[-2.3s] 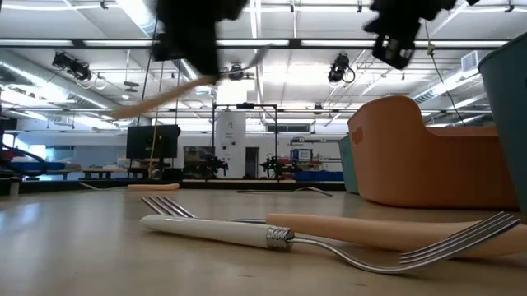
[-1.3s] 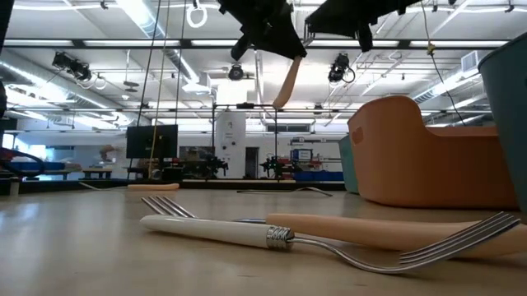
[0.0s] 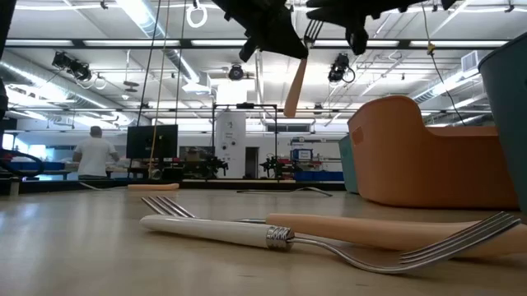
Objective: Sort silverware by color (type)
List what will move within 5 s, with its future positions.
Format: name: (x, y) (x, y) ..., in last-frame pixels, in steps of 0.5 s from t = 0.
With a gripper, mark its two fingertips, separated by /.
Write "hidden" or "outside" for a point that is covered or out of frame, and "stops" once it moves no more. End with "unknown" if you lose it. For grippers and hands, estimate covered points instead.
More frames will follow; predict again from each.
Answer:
peach-handled fork: (300, 72) (301, 50) (306, 49) (310, 49) (320, 54) (359, 77) hidden hidden hidden hidden hidden
robot's left gripper: (306, 55)/(306, 55) (310, 26)/(310, 26) (312, 25)/(312, 24) (310, 29)/(311, 27) (306, 37)/(309, 30) (299, 46)/(304, 37) (290, 60)/(295, 53) (261, 89)/(266, 86) (195, 120)/(199, 120) (158, 154)/(160, 154) (154, 157)/(158, 156)
robot's right gripper: (307, 6)/(308, 16) (321, 10)/(322, 18) (317, 2)/(318, 10) (308, 14)/(308, 16) (311, 23)/(311, 23) (352, 51)/(352, 51) (394, 110)/(394, 109) (388, 111)/(390, 109) (378, 101)/(381, 99) (377, 101)/(379, 100) (374, 101)/(377, 100)

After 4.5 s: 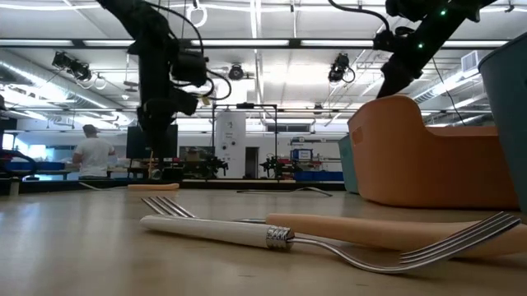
peach-handled fork: (136, 187) (136, 187) (136, 187) (136, 187) (125, 187) (143, 175) (207, 115) (280, 45) (290, 42) (291, 51) (313, 60)
robot's left gripper: (158, 154)/(160, 154) (154, 157)/(158, 156) (142, 175)/(145, 175) (135, 185)/(137, 185) (121, 192)/(122, 192) (133, 189)/(133, 189) (206, 128)/(207, 126) (282, 38)/(284, 35) (292, 46)/(294, 42) (291, 52)/(293, 49) (288, 59)/(292, 52)
robot's right gripper: (377, 101)/(379, 100) (374, 101)/(377, 100) (374, 101)/(377, 101) (374, 101)/(377, 101) (369, 97)/(373, 97) (364, 94)/(368, 94) (335, 53)/(338, 59) (321, 27)/(323, 37) (296, 20)/(298, 32) (280, 39)/(283, 48) (291, 49)/(292, 53)

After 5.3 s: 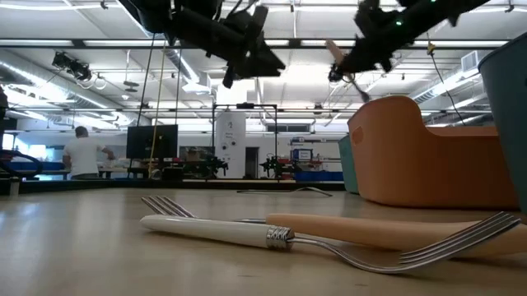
robot's left gripper: (281, 72)/(286, 66) (268, 124)/(273, 121) (271, 145)/(275, 143) (263, 160)/(267, 156) (232, 180)/(230, 174) (245, 166)/(240, 154) (254, 152)/(249, 133) (210, 151)/(188, 129) (123, 178)/(88, 158) (134, 159)/(113, 146) (193, 135)/(184, 123)
robot's right gripper: (335, 71)/(337, 73) (387, 119)/(389, 118) (386, 112)/(390, 112) (369, 96)/(373, 100) (364, 92)/(368, 95) (364, 91)/(367, 94) (346, 52)/(347, 60) (308, 3)/(307, 20) outside (339, 81)/(335, 106) (337, 171)/(334, 184)

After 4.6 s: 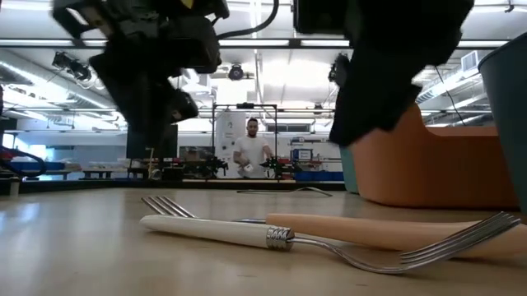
peach-handled fork: (358, 229) (358, 229) (358, 229) (356, 230) (354, 225) (358, 225) (364, 227) (369, 228) stops
white-handled fork: (321, 241) (321, 241) (321, 241) (322, 245) (330, 252) stops
robot's left gripper: (152, 148)/(135, 135) (197, 134)/(188, 122) (203, 132)/(195, 119) (207, 130)/(200, 118) (208, 130)/(201, 117) (204, 134)/(198, 123) (209, 135)/(206, 125) (210, 138)/(207, 129) (209, 138)/(206, 129) (212, 137)/(209, 128) (214, 136)/(212, 127)
robot's right gripper: (344, 119)/(340, 139) (334, 173)/(331, 188) (307, 160)/(306, 175) (319, 228)/(319, 236) (330, 248)/(334, 252) (335, 228)/(338, 232) (337, 65)/(337, 65) (281, 55)/(283, 81) (329, 176)/(329, 197) (352, 232)/(352, 244) (366, 257)/(367, 259)

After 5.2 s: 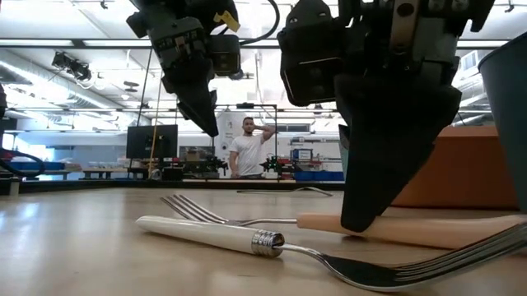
peach-handled fork: (372, 227) (367, 227) (364, 227) (363, 227) (363, 226) (362, 226) (362, 45) (376, 24) (412, 78) (436, 113) hidden
robot's left gripper: (215, 136)/(213, 126) (215, 136)/(213, 127) (215, 139)/(214, 130) (217, 138)/(216, 130) (220, 137)/(220, 128) (221, 136)/(221, 128) (218, 138)/(217, 130) (221, 137)/(220, 128) (267, 111)/(271, 105) (252, 121)/(257, 117) (249, 138)/(254, 134)
robot's right gripper: (364, 257)/(364, 259) (342, 136)/(342, 136) (323, 88)/(324, 105) (381, 161)/(378, 184) (452, 259)/(443, 269) (434, 273)/(433, 275) (397, 49)/(397, 64) (391, 27)/(393, 30) (433, 85)/(433, 83) (434, 126)/(434, 124) (430, 123)/(431, 120)

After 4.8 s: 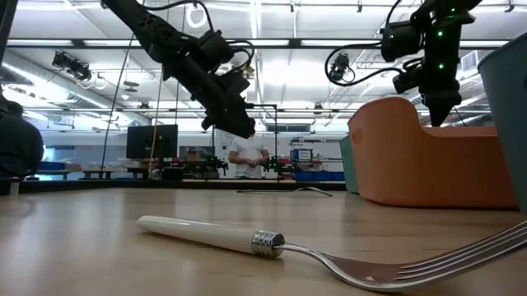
all-metal silver fork: (287, 191) (287, 191) (287, 191) (287, 191) (287, 191) (287, 191) (287, 191) (289, 191) (318, 141) (354, 80) (390, 18)
robot's left gripper: (248, 136)/(254, 132) (247, 145)/(253, 141) (250, 97)/(255, 89) (240, 70)/(244, 61) (239, 73)/(243, 64) (239, 69)/(243, 61) stops
robot's right gripper: (435, 129)/(435, 126) (401, 102)/(405, 101) (320, 71)/(322, 76) (285, 117)/(288, 120) (285, 162)/(289, 165) (289, 181)/(292, 181) (284, 184)/(288, 184) (293, 196)/(297, 194) (294, 193)/(294, 193) (299, 111)/(299, 111) (390, 23)/(390, 24)

